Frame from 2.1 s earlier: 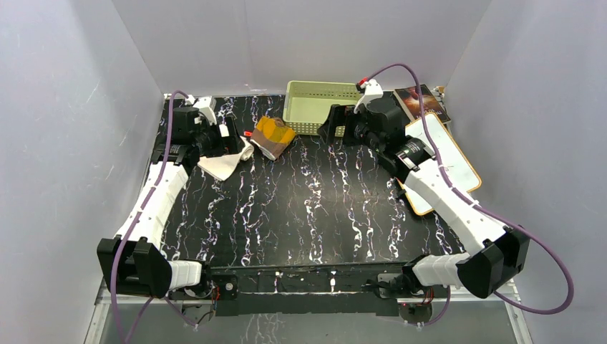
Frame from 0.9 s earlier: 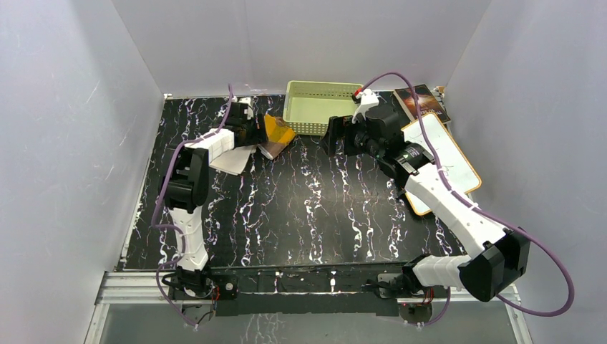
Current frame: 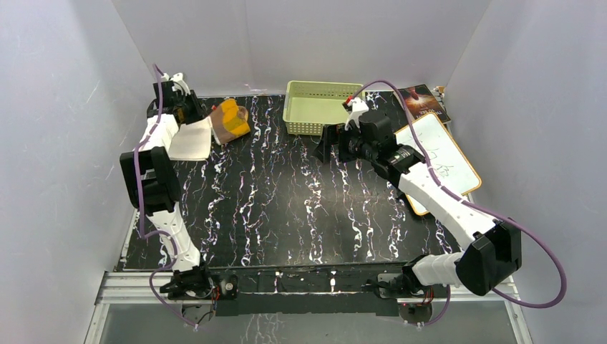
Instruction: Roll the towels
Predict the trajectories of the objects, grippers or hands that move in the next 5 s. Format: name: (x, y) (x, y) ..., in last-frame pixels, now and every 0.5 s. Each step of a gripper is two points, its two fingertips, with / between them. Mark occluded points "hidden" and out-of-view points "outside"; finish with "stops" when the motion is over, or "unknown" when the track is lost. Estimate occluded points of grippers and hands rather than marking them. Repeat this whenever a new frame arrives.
orange and brown bear towel: (230, 121) (233, 120) (237, 120) (237, 120) (237, 121) (234, 117) (251, 134) (313, 197) (323, 203) (323, 203) (318, 201)
robot's left gripper: (201, 116)/(205, 115) (200, 121)/(212, 117) (230, 129)/(236, 126) (224, 130)/(231, 128) (214, 135)/(226, 130) (227, 130)/(228, 130) (214, 72)/(215, 72) (206, 112)/(232, 114) (237, 179)/(256, 172) (249, 191)/(266, 183) (250, 189)/(267, 181)
robot's right gripper: (313, 152)/(339, 147) (314, 159)/(339, 153) (316, 160)/(341, 155) (316, 160)/(341, 155) (317, 162)/(342, 157) (317, 161)/(342, 156) (317, 161)/(342, 156) (320, 154)/(346, 149) (312, 179)/(337, 173) (310, 181)/(325, 176) (319, 181)/(321, 181)

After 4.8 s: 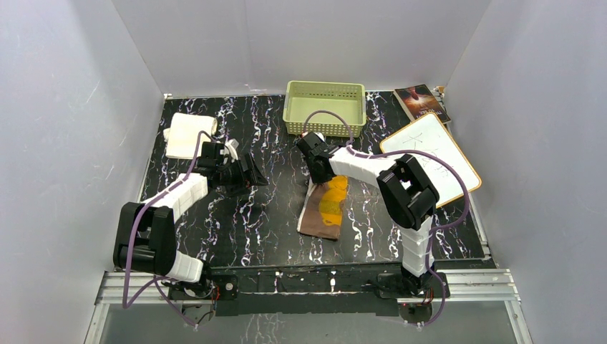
orange and brown bear towel: (323, 203) (308, 196) (292, 189) (280, 182) (280, 182) (280, 182) (280, 182) (291, 176) (304, 169) (314, 163) (314, 163)
robot's left gripper: (250, 190)/(267, 182) (222, 167)/(239, 155) (193, 147)/(210, 133) (213, 182)/(231, 171) (207, 183)/(226, 172) (206, 183)/(226, 173) (204, 181)/(224, 171) (212, 177)/(231, 169) (245, 184)/(260, 179) (254, 198)/(268, 195) (256, 196)/(264, 195)
robot's right gripper: (321, 181)/(322, 181) (267, 140)/(269, 139) (309, 139)/(324, 138) (328, 166)/(349, 165) (332, 177)/(350, 175) (335, 182)/(347, 181) (334, 176)/(336, 176) (342, 118)/(344, 118) (341, 125)/(343, 125) stops

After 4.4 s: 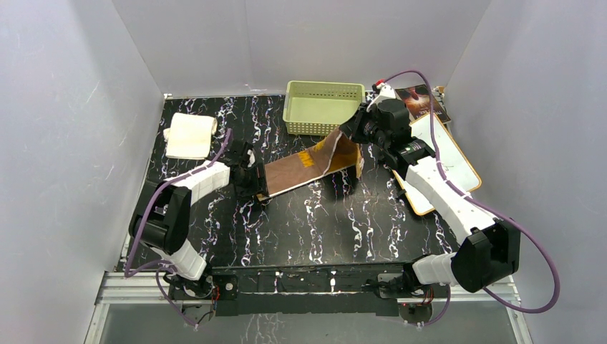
orange and brown bear towel: (314, 163) (314, 163) (314, 163) (314, 163) (311, 166) (311, 168) (312, 168) (323, 173) (335, 179) stops
robot's left gripper: (253, 198)/(268, 195) (256, 197)/(264, 195) (258, 198)/(262, 197) (257, 178)/(257, 178) (245, 184)/(246, 184) (246, 189)/(249, 189) (239, 179)/(240, 179) (201, 145)/(207, 141) (259, 194)/(275, 191) (264, 193)/(276, 192) (271, 193)/(275, 193)
robot's right gripper: (341, 126)/(343, 126) (343, 129)/(345, 129) (344, 131)/(346, 132) (347, 132)/(349, 132) (350, 133)/(352, 133) (350, 135)/(352, 135) (352, 134)/(354, 134) (367, 130)/(369, 130) (361, 141)/(363, 142) stops

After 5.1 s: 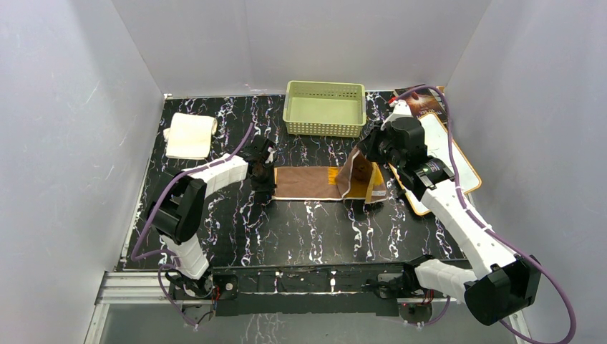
orange and brown bear towel: (335, 179) (317, 177) (300, 176) (296, 188) (293, 200) (288, 202) (280, 186) (279, 181) (284, 183) stops
robot's left gripper: (272, 193)/(274, 193) (255, 168)/(256, 168) (216, 178)/(217, 178) (188, 196)/(189, 195) (214, 197)/(215, 197) (210, 168)/(218, 163) (212, 179)/(228, 169) (202, 175)/(223, 163) (199, 172)/(218, 166) (204, 155)/(219, 153) (211, 156)/(225, 156)
robot's right gripper: (359, 144)/(361, 144) (361, 143)/(363, 143) (365, 147)/(368, 147) (379, 165)/(381, 164) (355, 177)/(356, 178) (347, 146)/(355, 150) (334, 145)/(340, 146) (337, 188)/(339, 188) (346, 201)/(348, 202) (340, 152)/(356, 155) (340, 141)/(356, 144)

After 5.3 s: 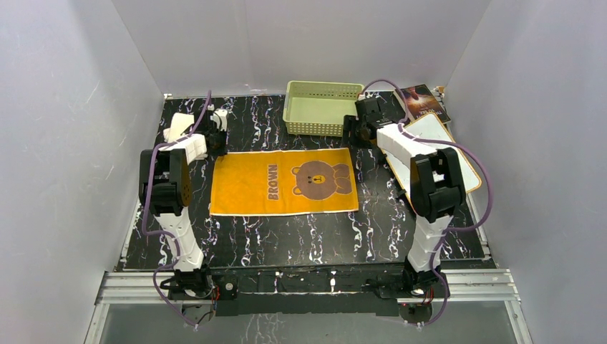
orange and brown bear towel: (285, 181) (285, 181) (285, 181) (285, 178) (289, 167) (292, 178) (294, 185) (295, 185) (296, 185) (284, 187) (262, 184)
robot's left gripper: (223, 152)/(223, 152) (223, 152)/(224, 152) (223, 152)/(224, 152) (222, 150)/(223, 150) (220, 141)/(221, 141) (220, 165)/(221, 164) (212, 180)/(230, 175) (218, 181)/(235, 175) (227, 184)/(236, 180) (216, 189)/(217, 188) (203, 171)/(204, 171)
robot's right gripper: (344, 145)/(361, 147) (346, 153)/(360, 152) (342, 151)/(350, 150) (349, 150)/(350, 150) (358, 138)/(360, 138) (364, 160)/(366, 160) (361, 179)/(378, 181) (356, 161)/(376, 164) (351, 158)/(371, 161) stops

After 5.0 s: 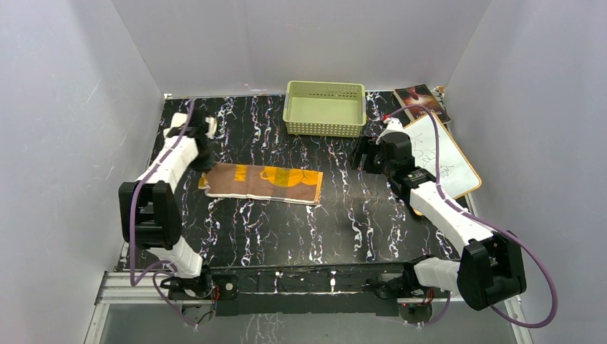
orange and brown bear towel: (261, 183) (277, 183) (282, 183) (289, 183) (291, 184) (291, 184) (290, 184) (288, 183) (284, 180) (287, 178) (290, 178)
robot's left gripper: (205, 171)/(206, 171) (268, 173)/(269, 173) (287, 172)/(288, 172) (297, 174)/(298, 174) (297, 178)/(314, 175) (267, 154)/(274, 151) (273, 175)/(274, 174) (245, 172)/(262, 165) (251, 168)/(255, 167) (256, 188)/(257, 188) (285, 201)/(286, 200)
robot's right gripper: (349, 157)/(370, 159) (346, 160)/(367, 161) (345, 163)/(366, 164) (345, 166)/(366, 167) (344, 167)/(365, 168) (308, 170)/(319, 168) (305, 179)/(307, 179) (311, 182)/(313, 182) (302, 171)/(303, 170) (299, 164)/(301, 163) (293, 155)/(295, 154)

